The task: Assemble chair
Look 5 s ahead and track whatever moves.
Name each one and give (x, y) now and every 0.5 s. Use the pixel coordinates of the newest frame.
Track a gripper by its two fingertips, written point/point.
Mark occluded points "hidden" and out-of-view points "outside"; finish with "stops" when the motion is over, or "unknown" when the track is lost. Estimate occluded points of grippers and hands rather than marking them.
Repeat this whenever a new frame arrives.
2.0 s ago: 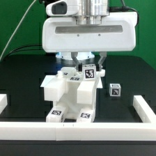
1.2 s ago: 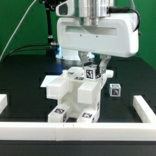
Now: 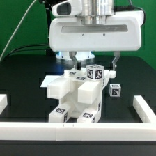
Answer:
white toy chair: (78, 92) (78, 92) (76, 92) (70, 92) (67, 92) (68, 92) (71, 92) (72, 92) (72, 92) (72, 92) (70, 92)
white tagged cube nut: (95, 73) (95, 73) (93, 73) (86, 73) (82, 73) (84, 73) (86, 73) (88, 73) (88, 73) (88, 73) (87, 73)
gripper: (81, 70)/(108, 70) (78, 74)/(104, 71) (85, 73)/(97, 72) (76, 73)/(88, 73) (78, 72)/(90, 73) (82, 72)/(91, 74) (83, 71)/(92, 74) (81, 70)/(96, 75) (77, 72)/(104, 73) (75, 75)/(102, 72) (77, 75)/(93, 73)

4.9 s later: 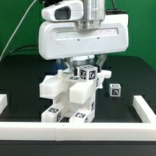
white toy chair: (72, 92) (65, 92) (58, 94) (59, 93) (58, 93) (58, 93) (58, 92) (62, 92) (64, 92) stops
white tagged cube nut: (88, 73) (82, 73) (73, 73) (75, 73) (73, 73) (74, 72) (75, 72) (78, 72) (80, 73) stops
gripper: (74, 75)/(96, 72) (75, 75)/(87, 74) (66, 76)/(78, 76) (72, 75)/(82, 77) (71, 75)/(78, 78) (73, 74)/(76, 78) (75, 74)/(75, 78) (79, 74)/(76, 77) (83, 72)/(75, 81) (84, 71)/(76, 80) (94, 55)/(88, 63)

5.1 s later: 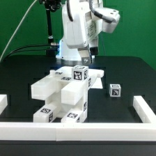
white tagged cube nut: (115, 90) (115, 90) (115, 90) (115, 90) (115, 90) (115, 90) (115, 90) (115, 90) (117, 91) (119, 91) (121, 81)
gripper: (94, 55)/(88, 63) (106, 52)/(104, 59) (115, 48)/(122, 55) (115, 53)/(130, 58) (114, 54)/(135, 57) (108, 64)/(130, 66) (106, 71)/(128, 72) (108, 86)/(129, 89) (110, 89)/(131, 93) (116, 90)/(125, 92) (116, 89)/(126, 90)

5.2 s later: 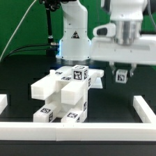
white tagged cube nut: (122, 76) (103, 49) (95, 49) (76, 45) (72, 48) (61, 56) (52, 63) (52, 63) (52, 65) (52, 66) (51, 68)
gripper: (118, 73)/(127, 74) (97, 48)/(107, 47) (95, 50)/(105, 50) (70, 45)/(81, 45) (63, 50)/(75, 49) (50, 59)/(62, 58) (44, 63)/(56, 63) (46, 64)/(58, 64) (46, 66)/(58, 66) (45, 67)/(57, 67) (41, 67)/(62, 68)

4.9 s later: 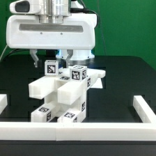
white tagged cube nut: (51, 68) (51, 68) (51, 68) (51, 68) (51, 68) (48, 69) (46, 71) (47, 71) stops
gripper: (41, 67)/(62, 68) (38, 67)/(65, 68) (35, 67)/(62, 67) (43, 69)/(61, 69) (46, 69)/(58, 69) (43, 70)/(54, 71) (44, 72)/(52, 74) (47, 74)/(53, 77) (40, 68)/(57, 72) (36, 67)/(62, 68) (36, 71)/(65, 72)

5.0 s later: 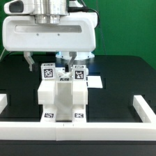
white toy chair: (64, 94) (64, 94) (65, 94) (67, 94) (68, 94) (69, 94) (71, 94) (75, 95) (74, 93) (74, 92) (77, 91)
white tagged cube nut: (79, 73) (80, 73) (81, 73) (82, 73) (84, 73) (84, 73) (86, 71) (88, 69) (85, 68) (67, 69) (69, 69)
white tagged cube nut: (48, 71) (49, 72) (49, 72) (51, 72) (52, 72) (53, 72) (55, 70) (57, 69) (56, 69) (54, 75) (58, 74)
gripper: (36, 71)/(65, 72) (44, 72)/(56, 72) (45, 72)/(52, 74) (53, 72)/(54, 74) (55, 71)/(59, 75) (49, 71)/(69, 73) (46, 72)/(70, 73) (57, 73)/(59, 73) (58, 73)/(58, 73) (60, 83)/(72, 85) (62, 82)/(83, 85)

